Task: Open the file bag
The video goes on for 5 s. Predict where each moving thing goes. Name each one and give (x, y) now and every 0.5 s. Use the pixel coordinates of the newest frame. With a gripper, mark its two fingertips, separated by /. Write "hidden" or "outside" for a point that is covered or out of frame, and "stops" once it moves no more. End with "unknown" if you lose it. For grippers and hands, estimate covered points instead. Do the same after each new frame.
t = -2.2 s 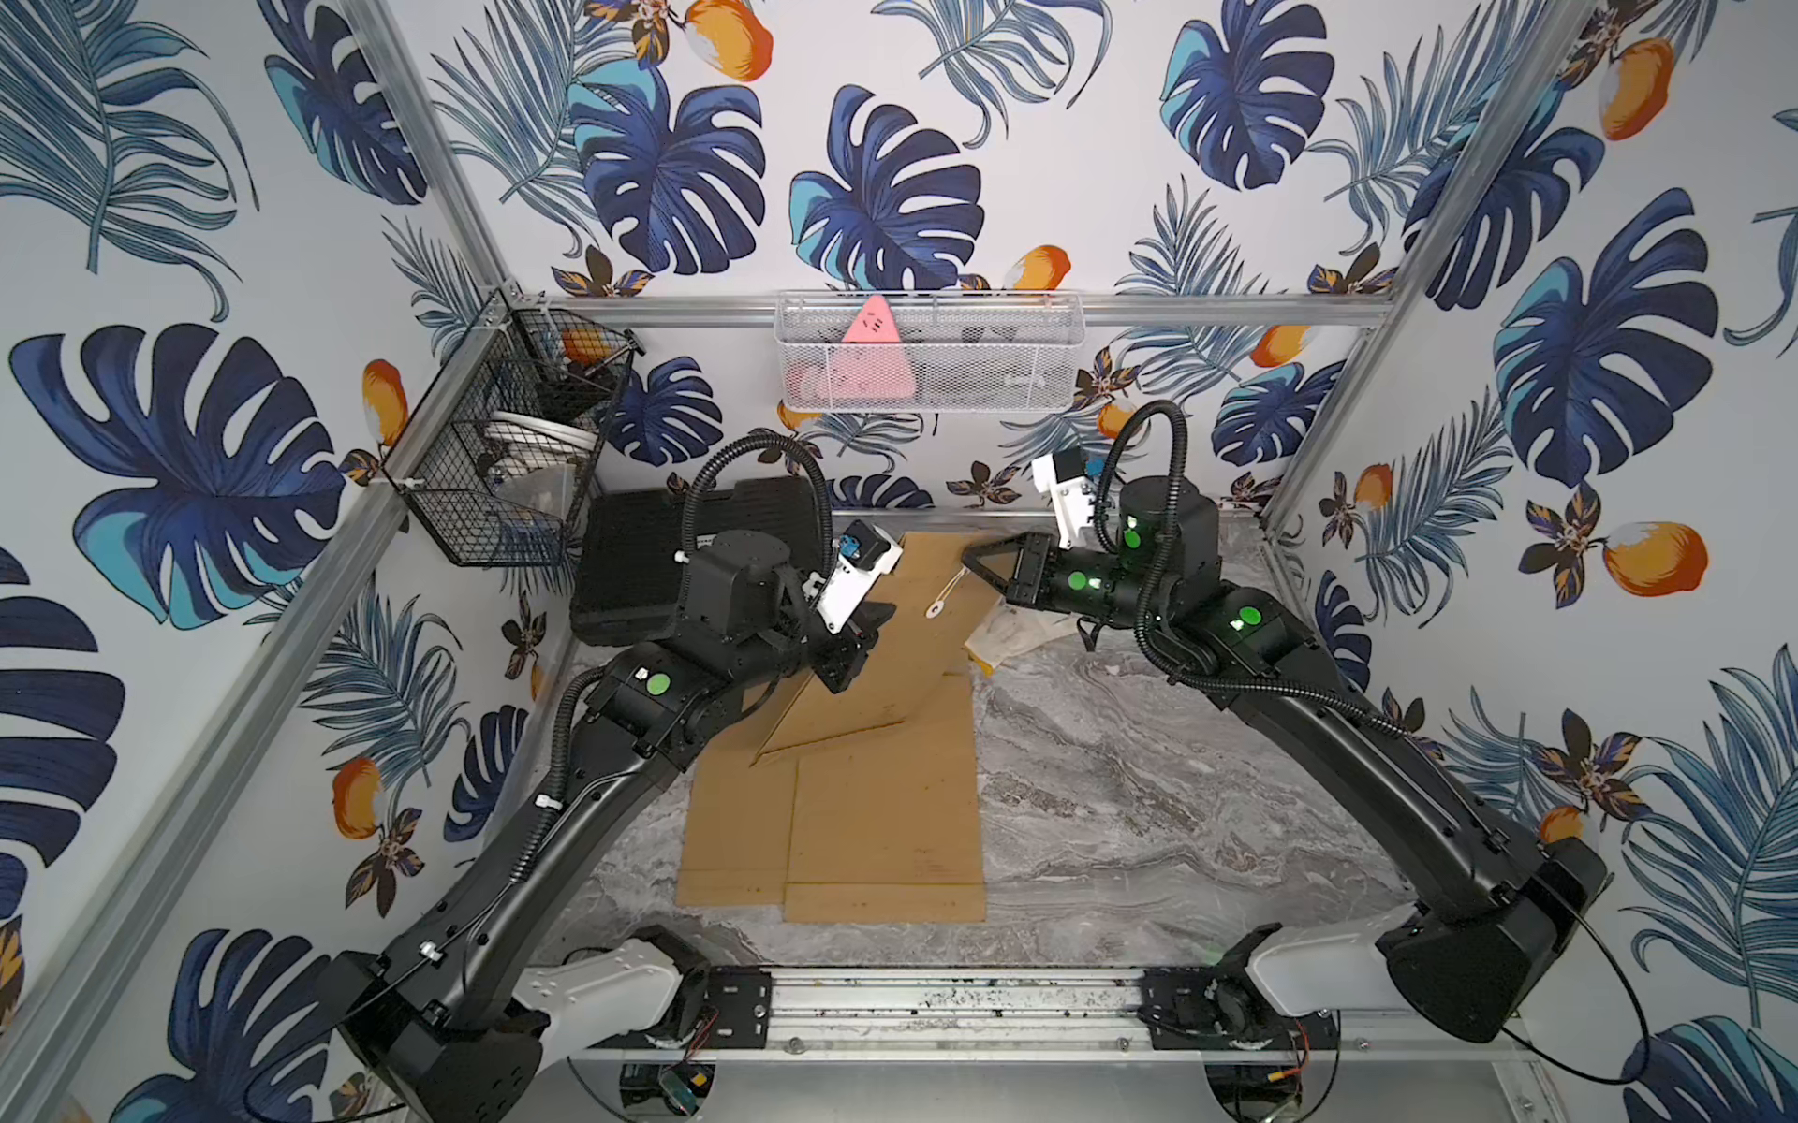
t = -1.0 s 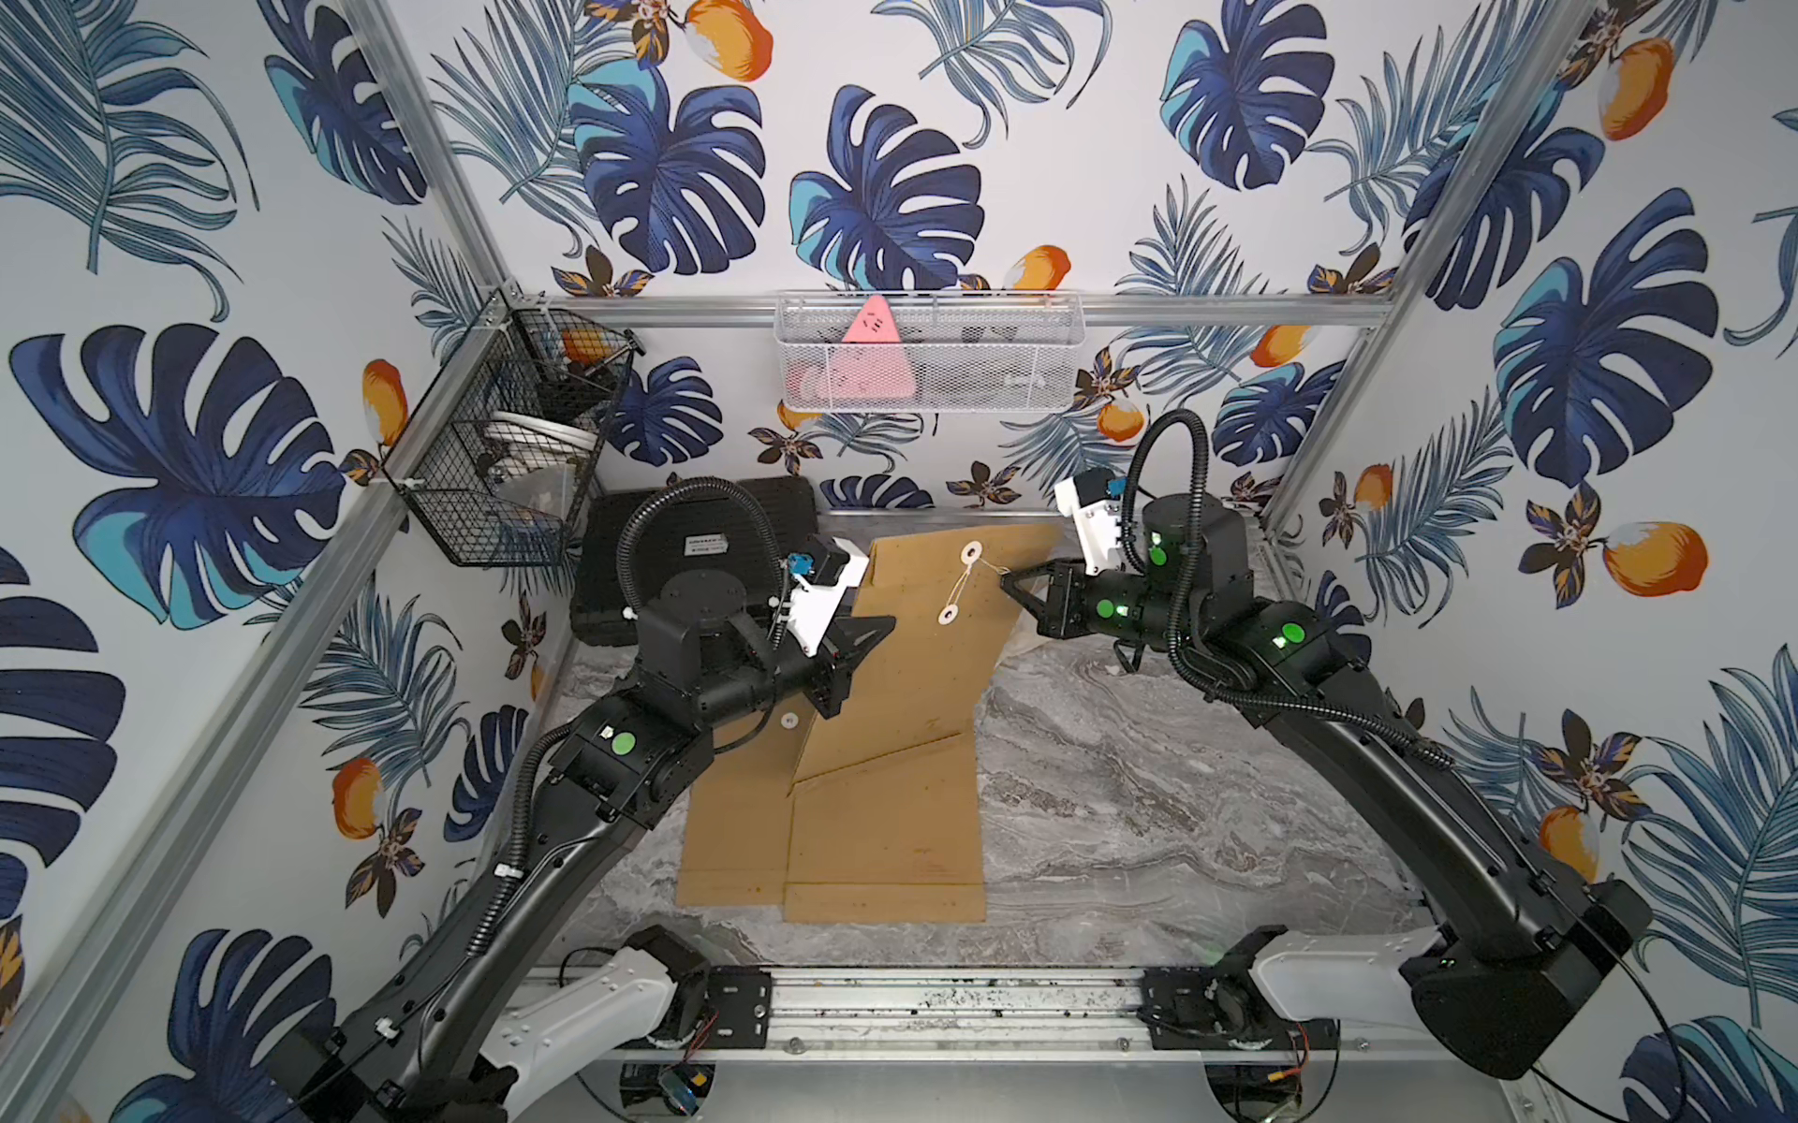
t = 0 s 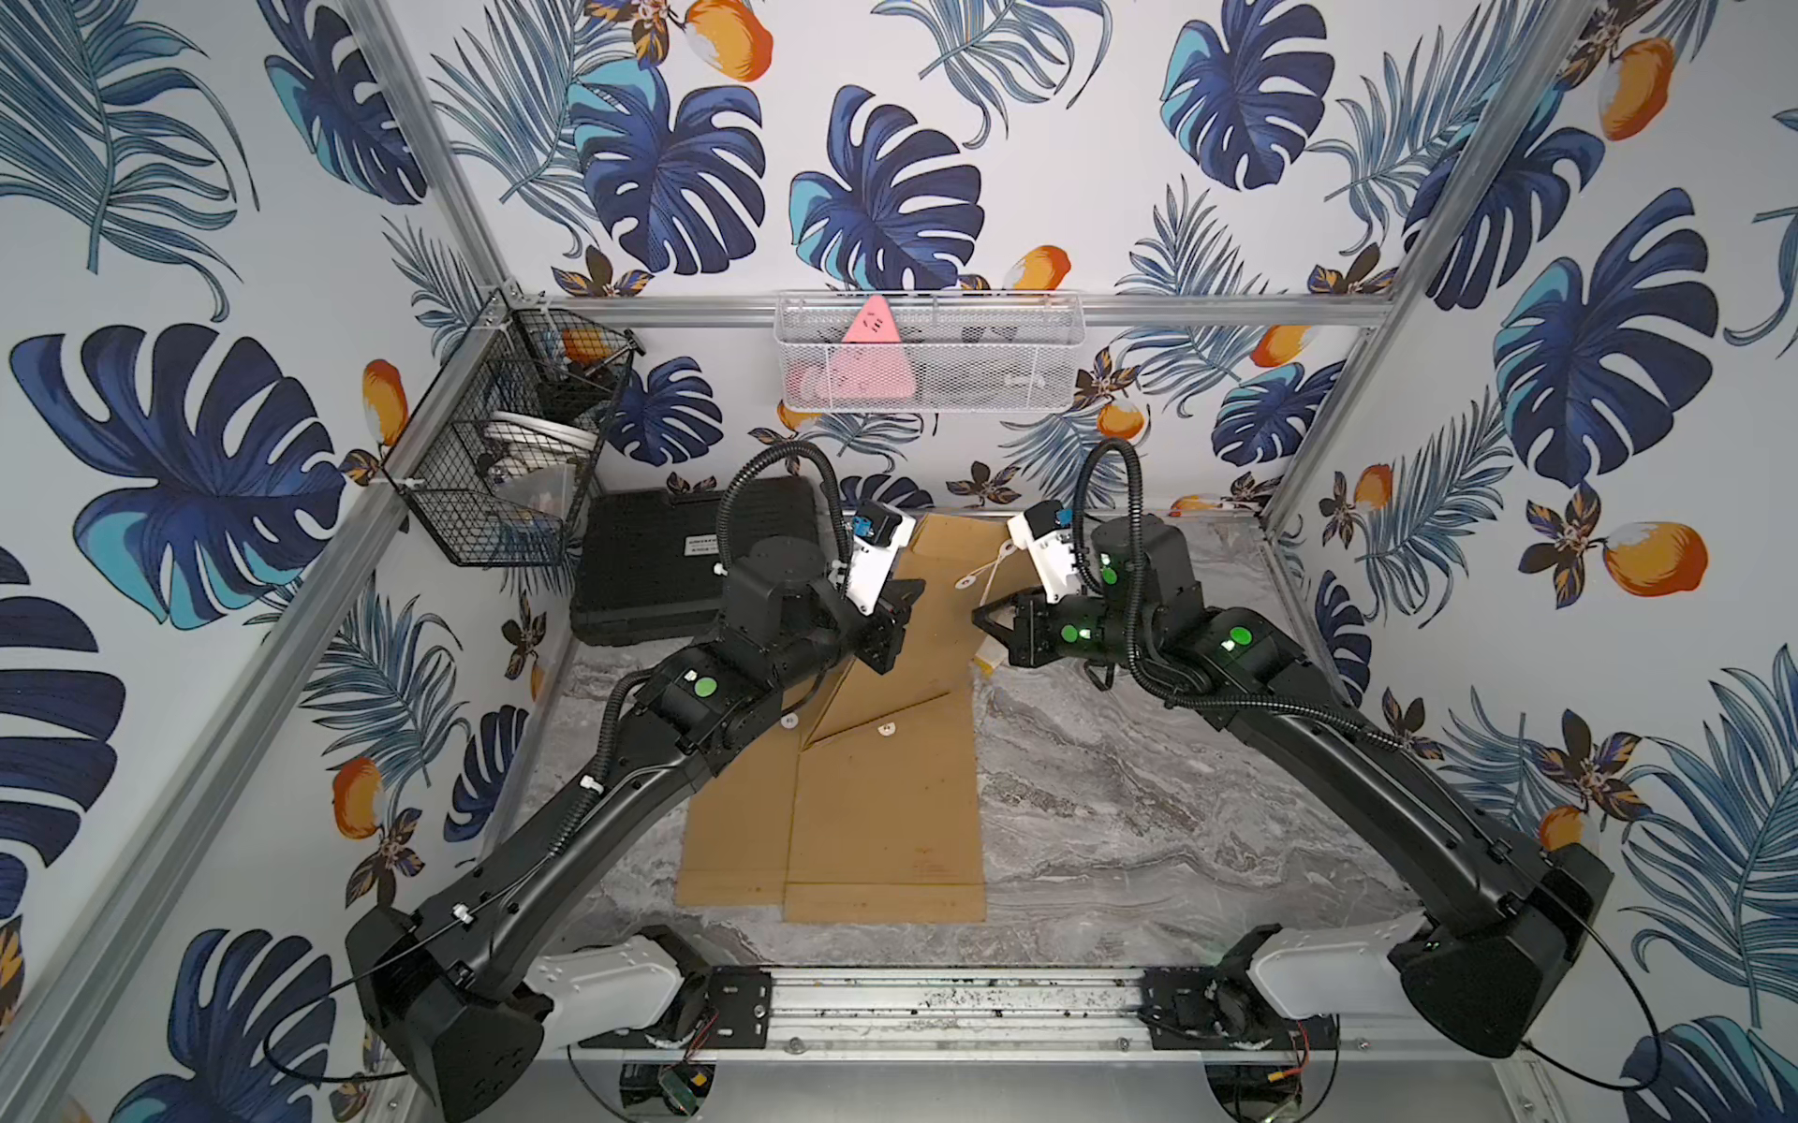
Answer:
brown string-tie file bag: (907, 620) (885, 625) (870, 627) (882, 631) (881, 649) (893, 663) (912, 652) (907, 630) (914, 615) (927, 604) (928, 576)
robot's left gripper: (919, 582)/(922, 584) (891, 585)/(894, 587) (878, 582)/(881, 584) (877, 595)/(880, 597) (882, 616)/(885, 619) (882, 631)/(884, 634) (899, 623)/(902, 626) (882, 592)/(885, 593) (889, 587)/(892, 589) (899, 574)/(902, 575) (898, 561)/(901, 562)
robot's right gripper: (973, 617)/(975, 617) (918, 630)/(920, 629) (917, 600)/(919, 599) (975, 565)/(977, 565) (1000, 553)/(1003, 552) (1015, 557)/(1018, 556) (1052, 562)/(1054, 561) (1071, 566)/(1074, 566) (1056, 605)/(1058, 605) (1049, 606)/(1052, 606) (1048, 621)/(1050, 620)

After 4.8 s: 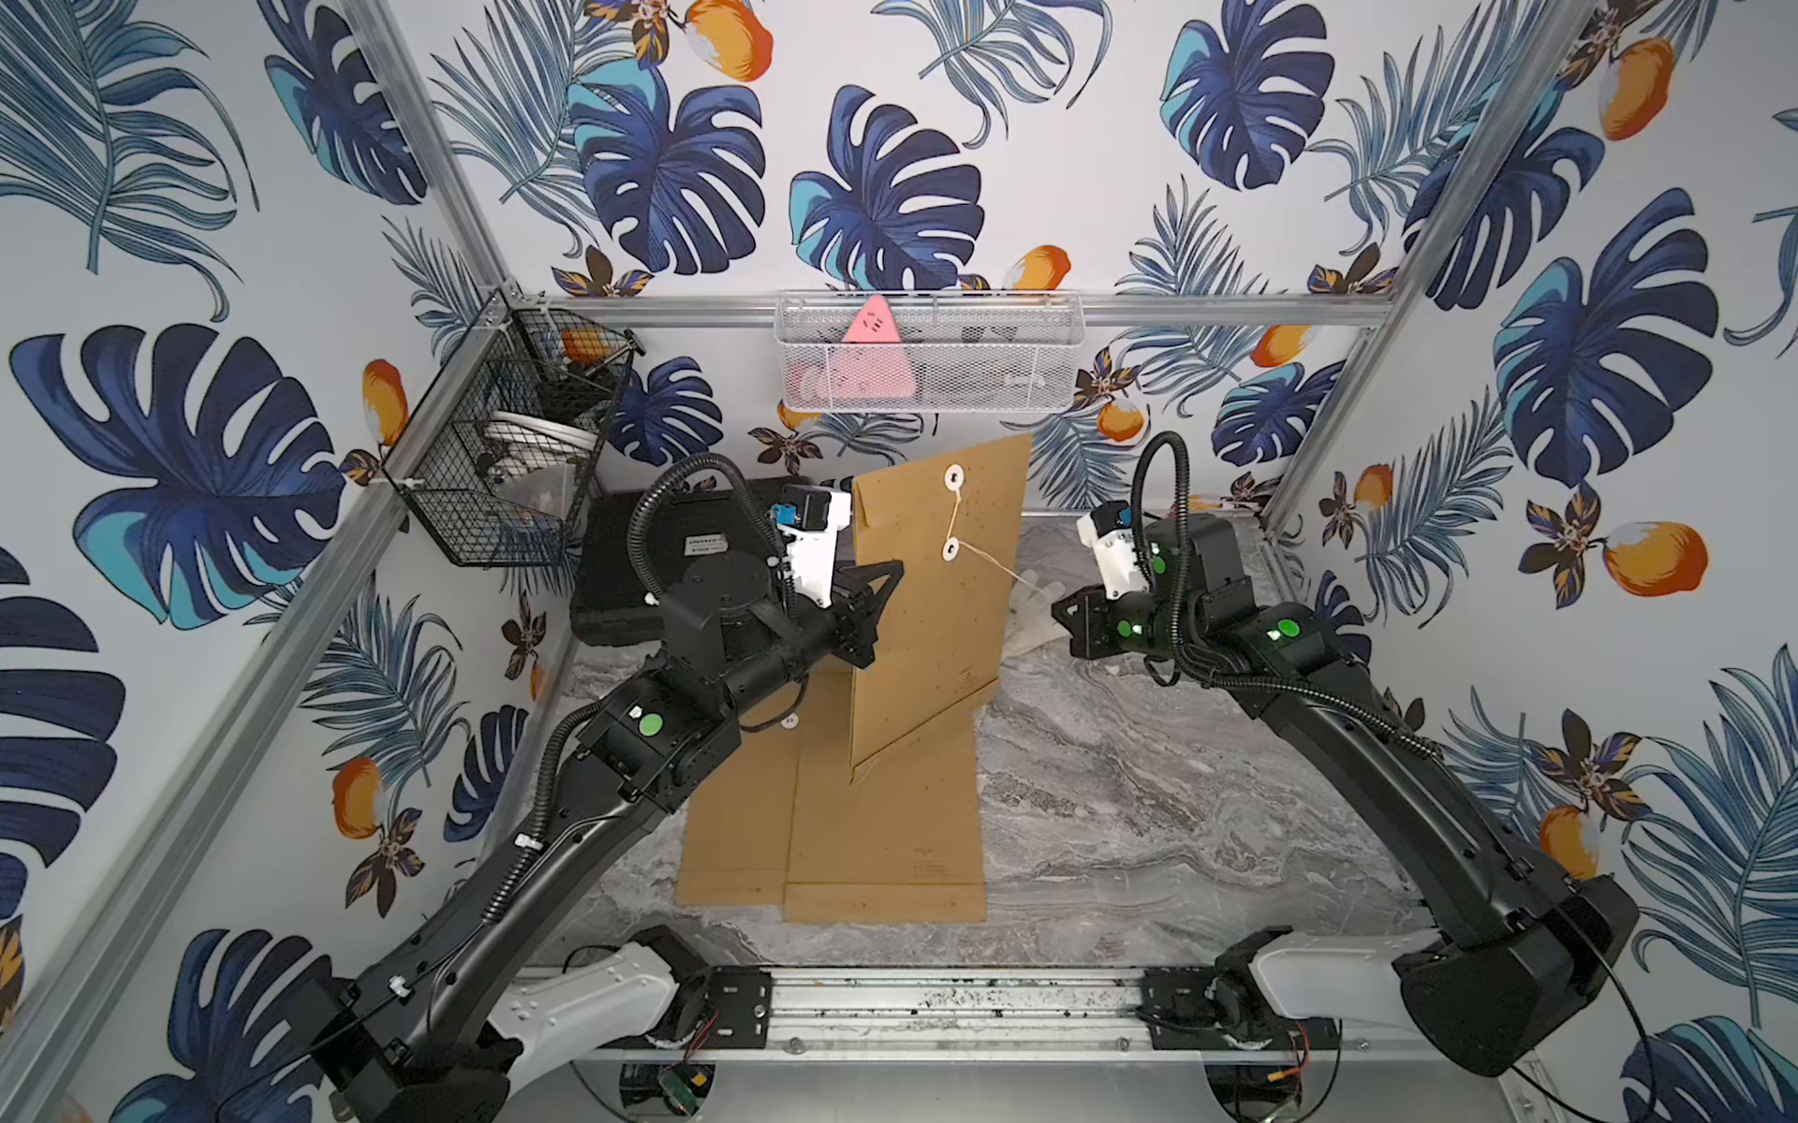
brown string-tie file bag: (930, 590) (929, 560) (932, 532) (927, 514) (924, 518) (918, 551) (906, 590) (894, 629) (919, 653) (950, 678) (989, 703)
robot's left gripper: (899, 566)/(902, 567) (898, 548)/(901, 548) (901, 518)/(904, 518) (900, 499)/(903, 499) (901, 500)/(904, 500) (904, 522)/(907, 523) (906, 556)/(909, 558) (906, 593)/(909, 595) (932, 620)/(934, 622) (954, 641)/(956, 644) (973, 671)/(974, 674)
robot's right gripper: (1053, 610)/(1055, 610) (1036, 633)/(1038, 632) (1002, 633)/(1004, 632) (964, 634)/(966, 633) (942, 645)/(943, 644) (992, 595)/(994, 594) (1027, 568)/(1030, 567) (1092, 494)/(1095, 494) (1140, 434)/(1143, 434) (1112, 415)/(1115, 415) (1079, 442)/(1081, 442)

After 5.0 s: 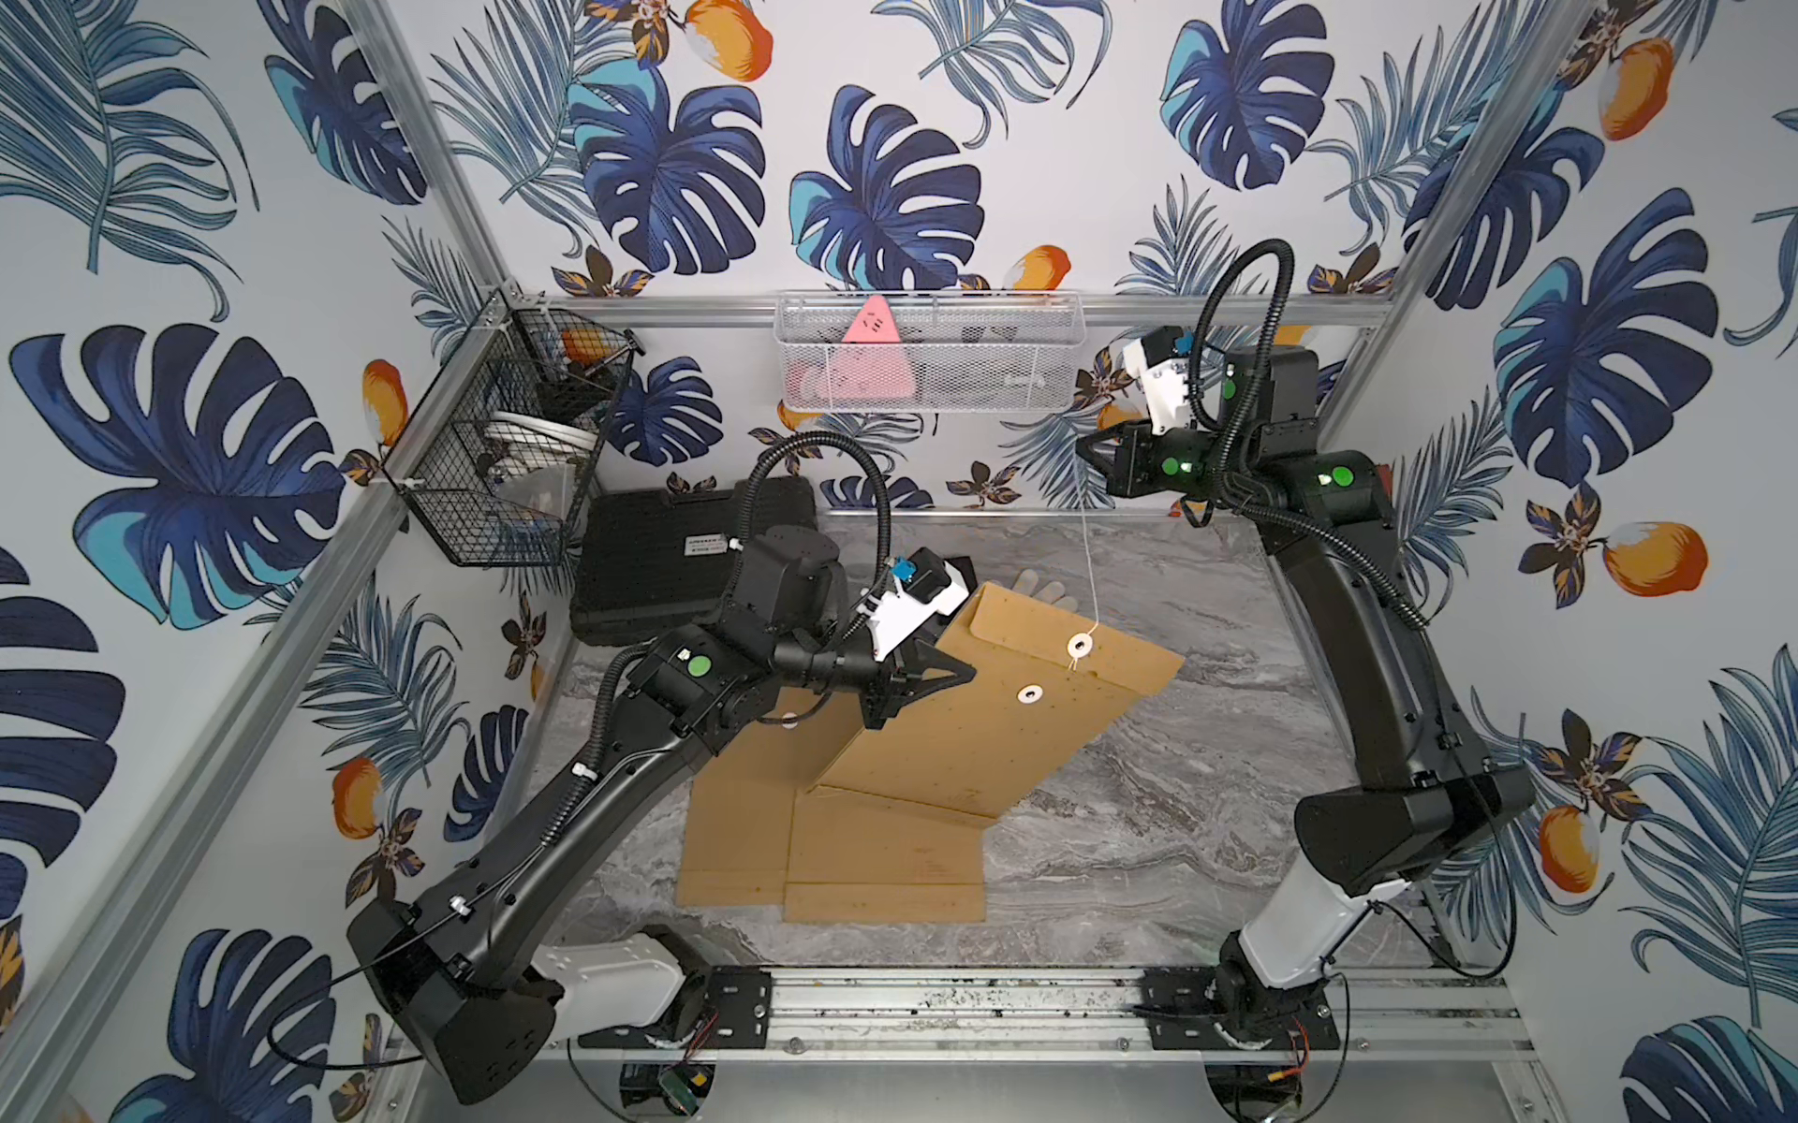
brown string-tie file bag: (992, 705) (1011, 702) (1011, 674) (1011, 592) (1011, 511) (1025, 498) (1028, 516) (1031, 532) stops
robot's left gripper: (972, 671)/(973, 674) (971, 672)/(972, 675) (952, 664)/(954, 667) (944, 625)/(945, 628) (949, 486)/(950, 489) (966, 449)/(966, 451) (958, 480)/(958, 483) (954, 496)/(954, 499) (953, 514)/(953, 517) stops
robot's right gripper: (1077, 445)/(1079, 445) (1041, 457)/(1067, 457) (1037, 463)/(1096, 470) (1124, 480)/(1187, 504) (1185, 502)/(1230, 534) (1157, 503)/(1177, 497) (1165, 494)/(1168, 462) (1171, 478)/(1164, 434) (1160, 476)/(1150, 443) (1151, 470)/(1146, 454) (1146, 467)/(1145, 465)

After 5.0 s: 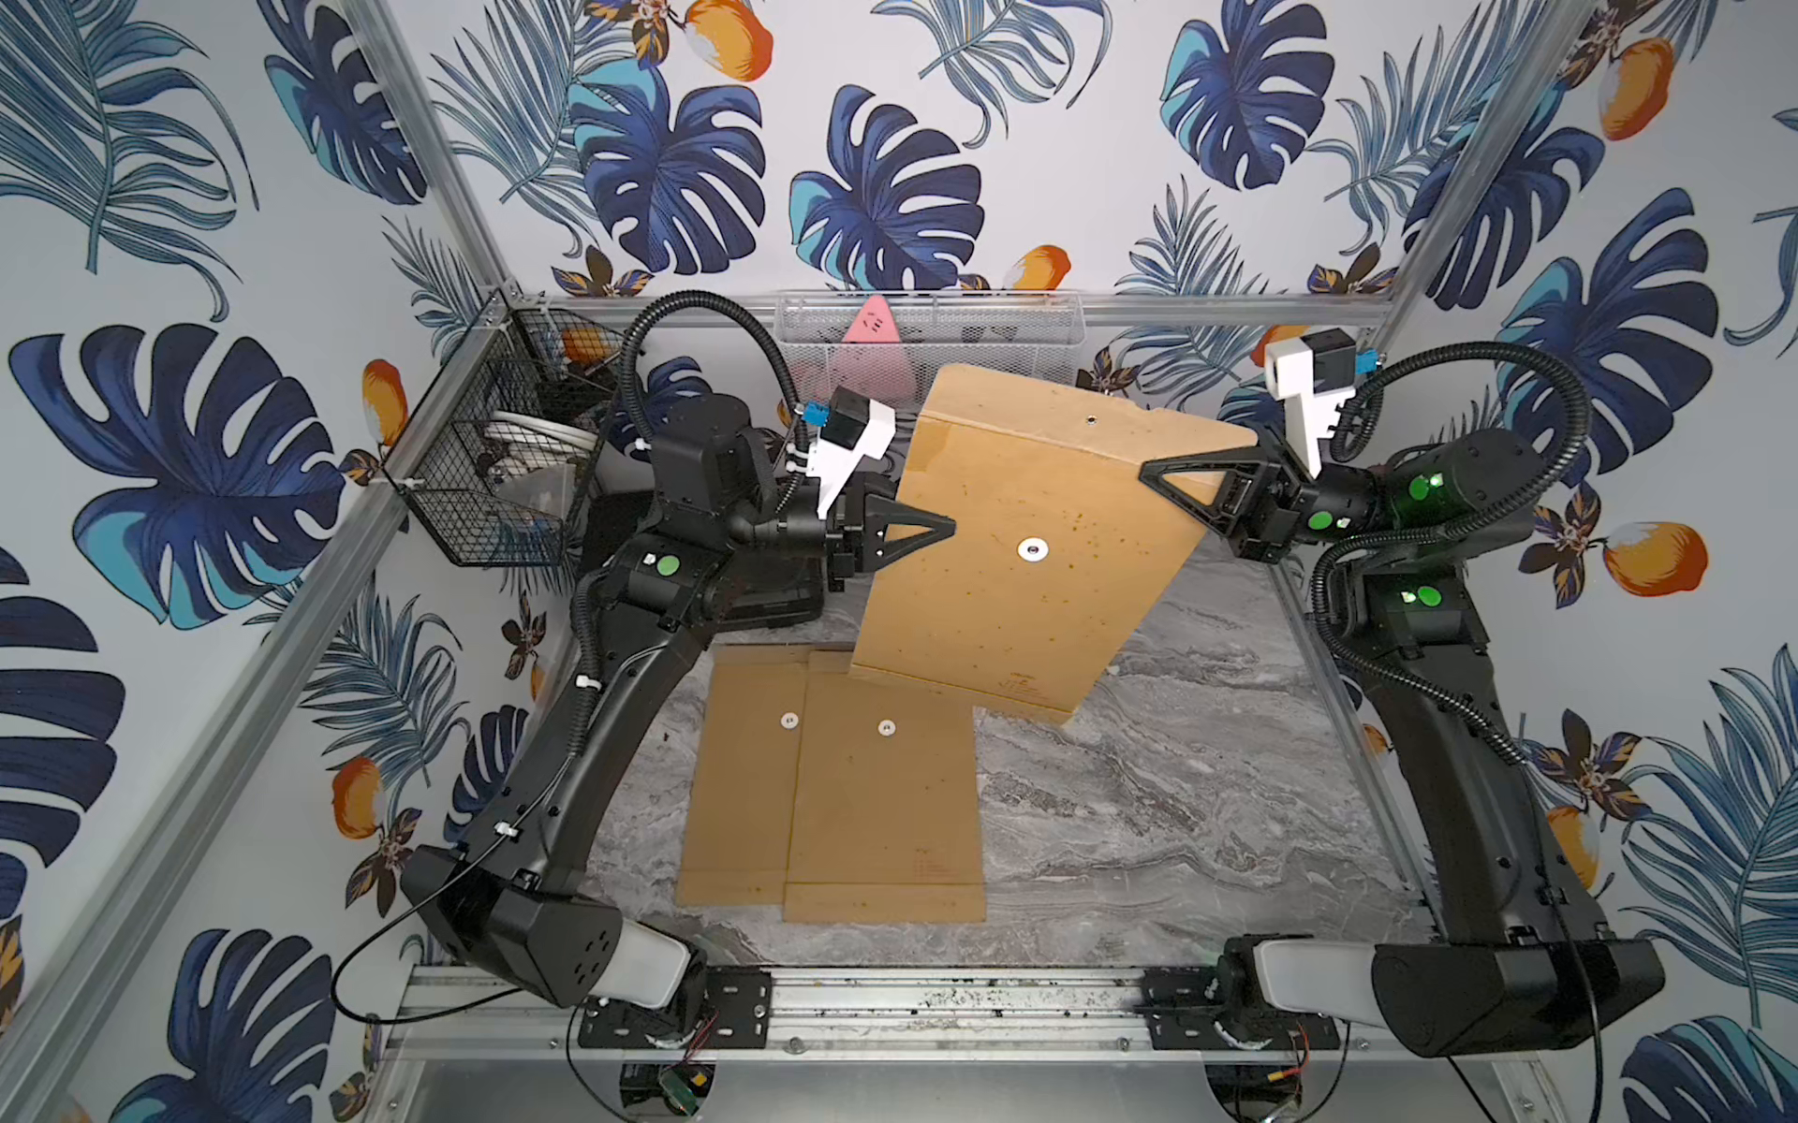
brown string-tie file bag: (1031, 542) (1045, 531) (1061, 615) (1069, 648) (1062, 659) (1051, 669) (1040, 679) (1022, 730) (999, 740) (1005, 762) (982, 800)
robot's left gripper: (949, 518)/(950, 526) (851, 575)/(907, 605) (844, 694)/(905, 705) (872, 696)/(902, 699) (884, 694)/(891, 695) (881, 685)/(887, 685) (883, 665)/(888, 665) (886, 661)/(890, 661) stops
robot's right gripper: (1146, 467)/(1145, 465) (1094, 473)/(1095, 472) (1081, 530)/(1083, 530) (1099, 562)/(1101, 562) (1098, 580)/(1099, 580) (1094, 604)/(1095, 603) (1082, 625)/(1082, 623) (1050, 636)/(1051, 636) (1034, 615)/(1036, 615) (1038, 651)/(1045, 653) (1029, 675)/(1030, 676)

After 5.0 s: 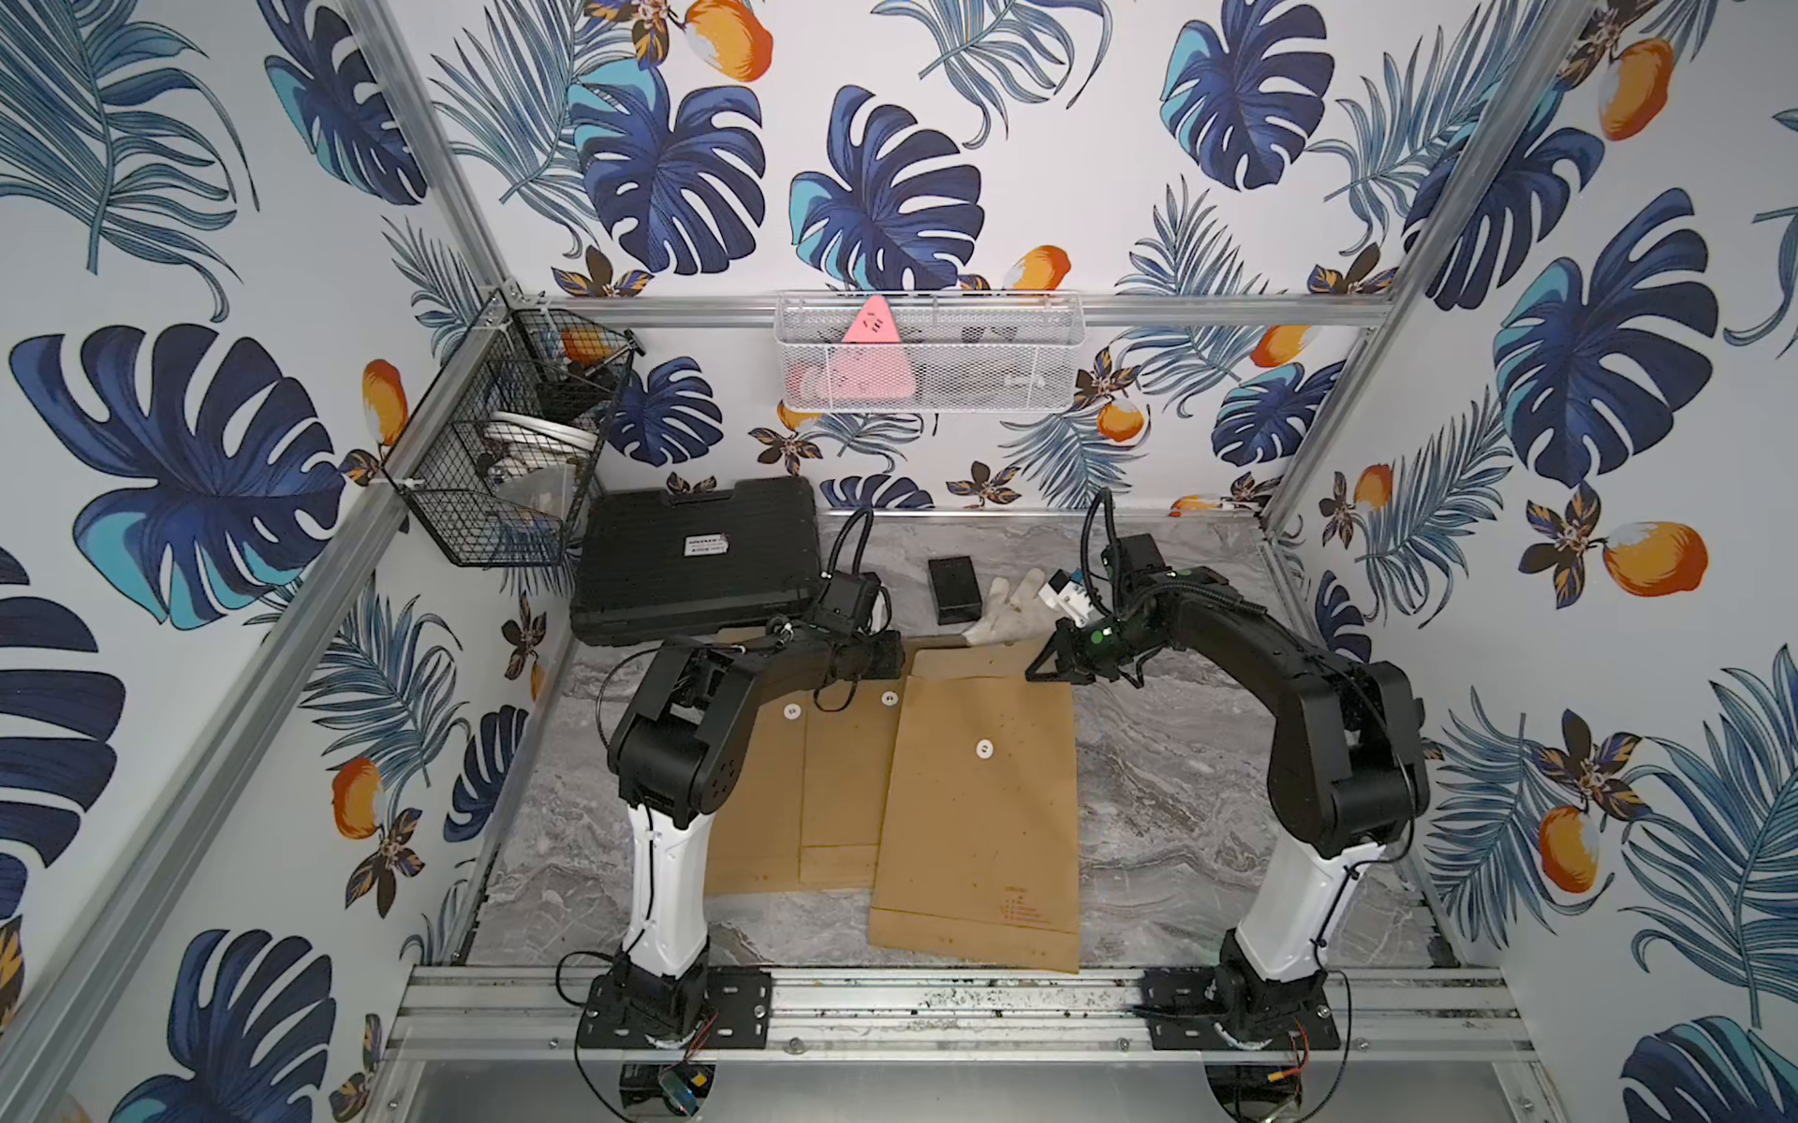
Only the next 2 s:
brown string-tie file bag: (980, 803) (981, 790) (982, 777) stops
robot's left gripper: (880, 658)/(902, 658) (876, 659)/(901, 659) (834, 631)/(896, 632) (754, 675)/(825, 680) (736, 702)/(804, 718)
robot's right gripper: (1028, 676)/(1029, 676) (1037, 655)/(1039, 656) (1049, 624)/(1103, 632) (1122, 621)/(1188, 638) (1151, 688)/(1219, 698)

